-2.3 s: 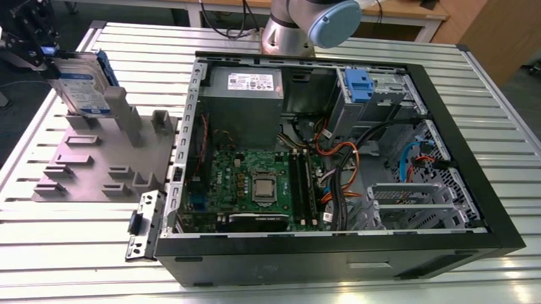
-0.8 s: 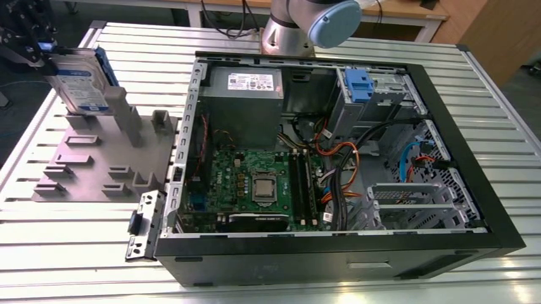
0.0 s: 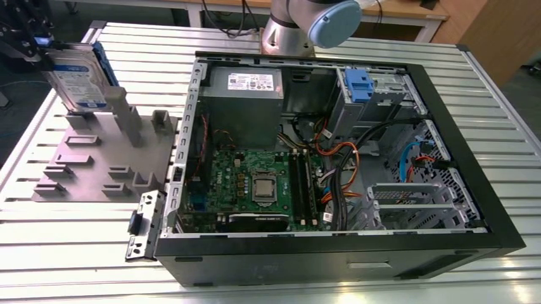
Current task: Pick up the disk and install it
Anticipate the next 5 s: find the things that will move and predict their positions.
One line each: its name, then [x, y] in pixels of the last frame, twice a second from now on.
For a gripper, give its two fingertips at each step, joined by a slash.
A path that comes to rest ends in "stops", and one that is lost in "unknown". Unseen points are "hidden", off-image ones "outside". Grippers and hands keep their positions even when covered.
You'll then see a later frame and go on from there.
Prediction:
gripper: [56, 59]/[49, 69] [54, 57]/[47, 67] [53, 55]/[46, 65] [52, 53]/[44, 63] stops

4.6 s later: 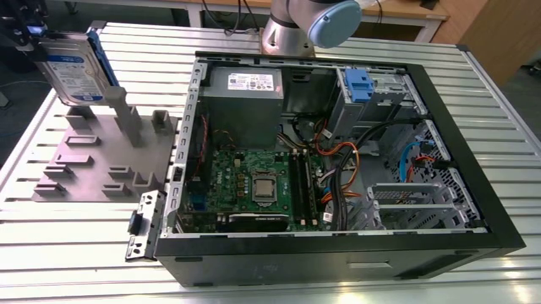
hard disk in blue caddy: [74, 69] [74, 69] [73, 67] [72, 66] [72, 66] [72, 66] [72, 65] [70, 63] [68, 61] stops
gripper: [50, 50]/[42, 60] [49, 49]/[42, 59] [48, 47]/[41, 57] [47, 46]/[40, 56] [47, 45]/[39, 56] [47, 45]/[39, 56] [47, 45]/[39, 55] [45, 42]/[37, 52] [43, 40]/[36, 50] stops

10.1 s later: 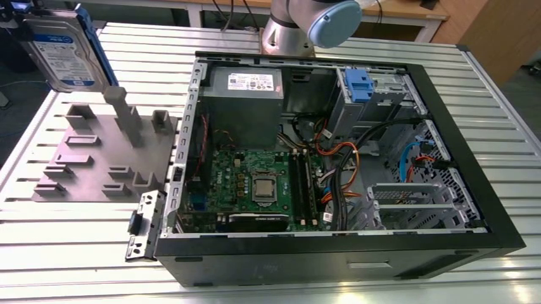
hard disk in blue caddy: [63, 51] [62, 50] [61, 48] [60, 46] [59, 45] [58, 43] [57, 41] [56, 39] [55, 38] [54, 36] [53, 34]
gripper: [37, 30]/[29, 40] [36, 28]/[28, 38] [35, 26]/[26, 36] [34, 24]/[25, 34] [32, 22]/[24, 32] [32, 20]/[23, 30] [31, 19]/[22, 29] [29, 17]/[20, 27] [28, 15]/[19, 25] [27, 13]/[18, 23] [26, 11]/[16, 21]

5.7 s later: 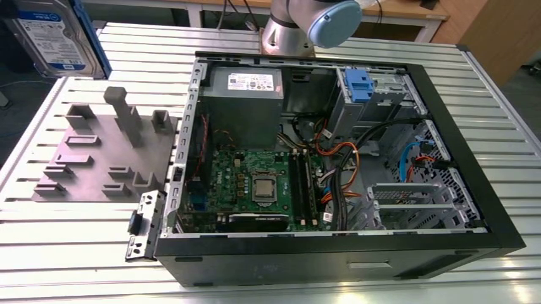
hard disk in blue caddy: [51, 31] [50, 30] [48, 28] [47, 27] [46, 25] [46, 24] [44, 22] [42, 19] [41, 16] [39, 14] [38, 11]
gripper: [24, 8]/[14, 18] [22, 6]/[12, 15] [21, 4]/[11, 13] [19, 1]/[9, 11] [19, 1]/[9, 11] [18, 0]/[9, 10] outside/[6, 7] outside/[4, 3] outside outside outside

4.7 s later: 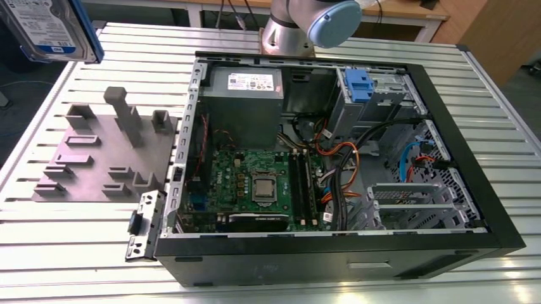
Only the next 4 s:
hard disk in blue caddy: [39, 13] [37, 11] [37, 10] [36, 11] [35, 8] [33, 6] [30, 3] stops

